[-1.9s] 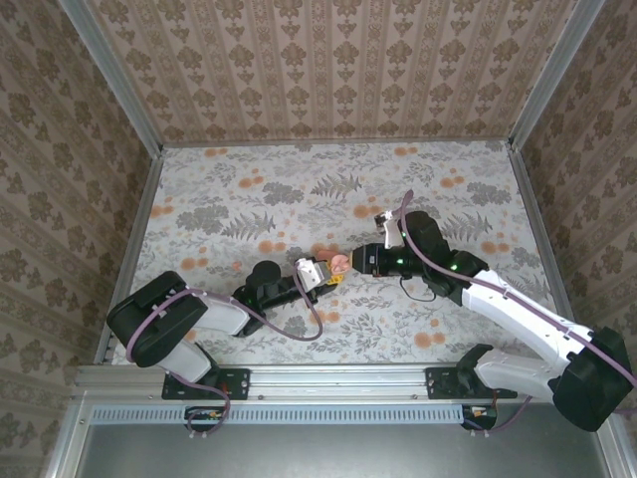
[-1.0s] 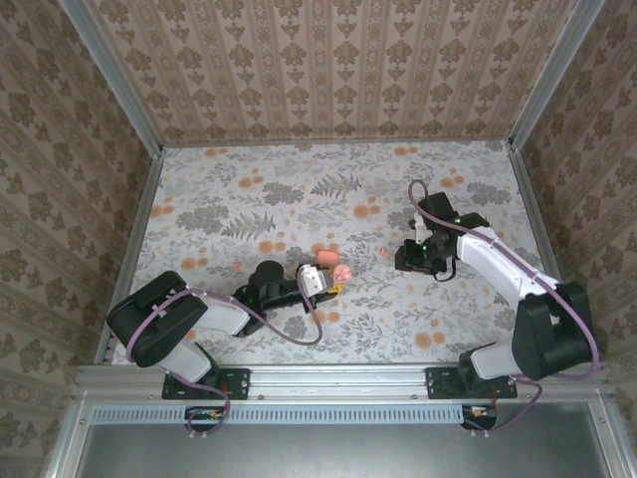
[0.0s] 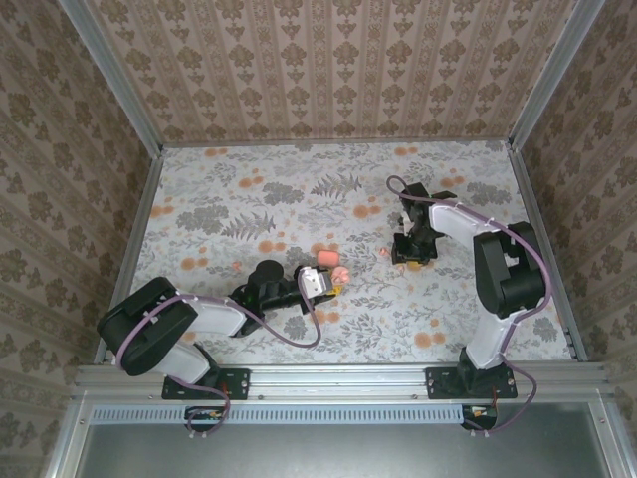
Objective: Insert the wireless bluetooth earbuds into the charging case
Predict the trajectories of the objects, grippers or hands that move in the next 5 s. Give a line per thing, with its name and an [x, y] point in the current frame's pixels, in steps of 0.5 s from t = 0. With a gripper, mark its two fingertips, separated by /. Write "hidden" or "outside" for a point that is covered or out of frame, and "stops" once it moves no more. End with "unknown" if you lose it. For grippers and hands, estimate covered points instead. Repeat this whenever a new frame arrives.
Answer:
round pink charging case: [339, 275] [340, 275] [341, 275] [342, 275] [344, 278] [346, 272] [349, 266] [349, 264] [348, 263] [348, 260] [347, 257]
robot's left gripper: [338, 280]/[340, 286] [338, 280]/[340, 285] [339, 279]/[341, 284] [339, 279]/[341, 285] [341, 284]/[343, 289] [346, 278]/[348, 283] [347, 272]/[349, 277] [349, 269]/[351, 274] [348, 268]/[351, 273] [348, 264]/[351, 268] [347, 262]/[350, 267]
robot's right gripper: [399, 264]/[409, 265] [394, 268]/[404, 268] [396, 271]/[405, 271] [398, 271]/[404, 270] [394, 265]/[399, 264] [377, 259]/[382, 257] [364, 258]/[369, 256] [359, 258]/[364, 256] [355, 255]/[360, 253] [353, 255]/[357, 253] [349, 254]/[354, 252]

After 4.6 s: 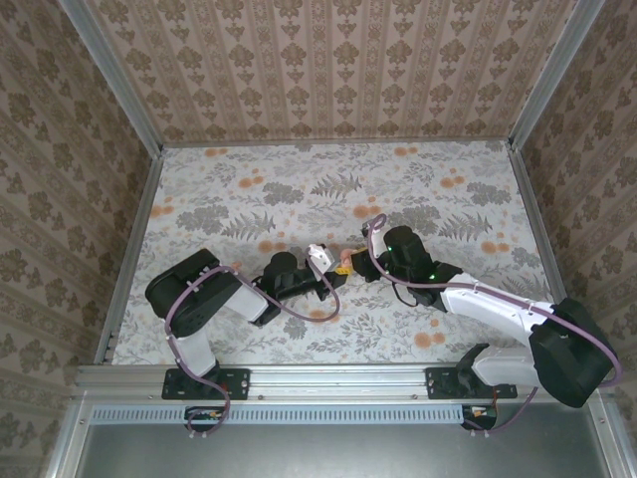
round pink charging case: [347, 259] [346, 256] [345, 253] [335, 264] [334, 274] [332, 274] [329, 275] [326, 276] stops
pale pink earbud: hidden hidden [348, 255] [338, 266] [337, 276] [335, 276] [332, 277] [329, 278] stops
robot's left gripper: [348, 264]/[351, 268] [347, 261]/[350, 266] [346, 259]/[349, 263] [335, 269]/[338, 274] [333, 280]/[335, 285] [332, 279]/[334, 284] [328, 281]/[330, 286] [325, 281]/[327, 286] stops
robot's right gripper: [352, 256]/[357, 253] [349, 254]/[354, 251] [351, 254]/[356, 251] [356, 265]/[361, 263] [369, 284]/[374, 283] [382, 300]/[388, 299] [385, 301]/[395, 300] [384, 296]/[395, 295] [381, 304]/[393, 302] stops

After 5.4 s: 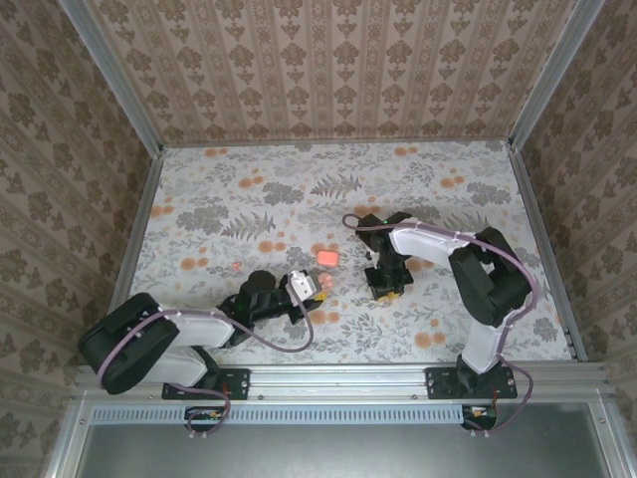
round pink charging case: [325, 282] [335, 282] [339, 277] [343, 273] [345, 269] [345, 268] [345, 266] stops
pale pink earbud: [328, 284] [338, 285] [342, 280] [345, 275] [347, 271] [347, 270] [346, 269] [346, 268] [346, 266] [345, 266] hidden
robot's left gripper: [323, 287]/[325, 293] [332, 288]/[334, 293] [341, 282]/[343, 287] [344, 277]/[346, 282] [345, 275]/[347, 280] [345, 273]/[348, 278] stops
robot's right gripper: [382, 299]/[388, 298] [376, 282]/[382, 281] [363, 266]/[369, 265] [350, 264]/[355, 263] [349, 268]/[354, 266] [347, 270]/[353, 268] [345, 270]/[355, 266] [353, 268]/[365, 264] [353, 281]/[366, 282] [345, 276]/[359, 277] [346, 272]/[358, 273]

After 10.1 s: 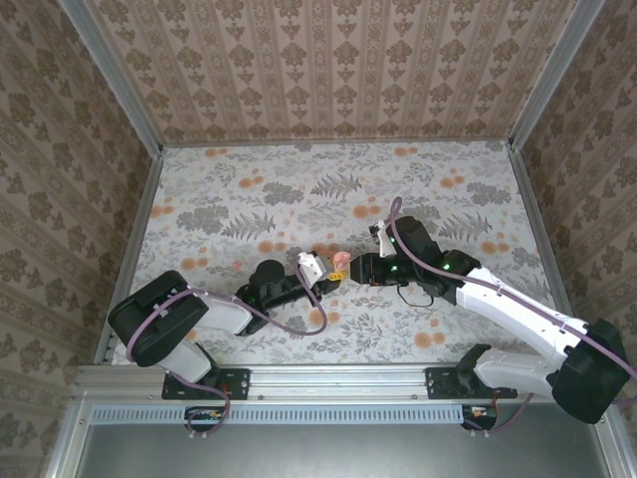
robot's right gripper: [350, 271]/[359, 271] [350, 272]/[358, 272] [353, 268]/[360, 268] [355, 262]/[363, 262] [358, 253]/[366, 254] [354, 249]/[361, 251] [353, 250]/[359, 252] [350, 252]/[355, 254] stops

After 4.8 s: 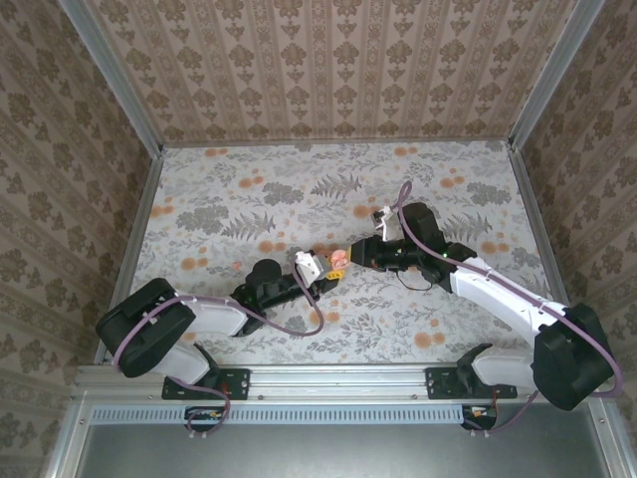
round pink charging case: [339, 260] [340, 261] [338, 262] [337, 270] [339, 275] [339, 273] [339, 273] [338, 275] stops
pale pink earbud: [340, 264] [341, 265] [340, 266] [340, 274] [342, 278] [343, 276] [343, 276] hidden hidden hidden hidden
pale pink earbud: [344, 261] [345, 262] [344, 263] [343, 272] [344, 276] [344, 274] [344, 274] hidden hidden hidden hidden
robot's left gripper: [340, 265]/[343, 270] [341, 266]/[344, 272] [340, 266]/[342, 272] [337, 275]/[339, 281] stops
robot's right gripper: [347, 255]/[351, 257] [361, 244]/[368, 244] [373, 239]/[386, 230] [370, 268]/[379, 242] [361, 289]/[362, 261] [346, 291]/[344, 265] [343, 290]/[339, 269] [357, 295]/[354, 273] [351, 288]/[350, 267] [344, 284]/[343, 271] [343, 280]/[343, 274]

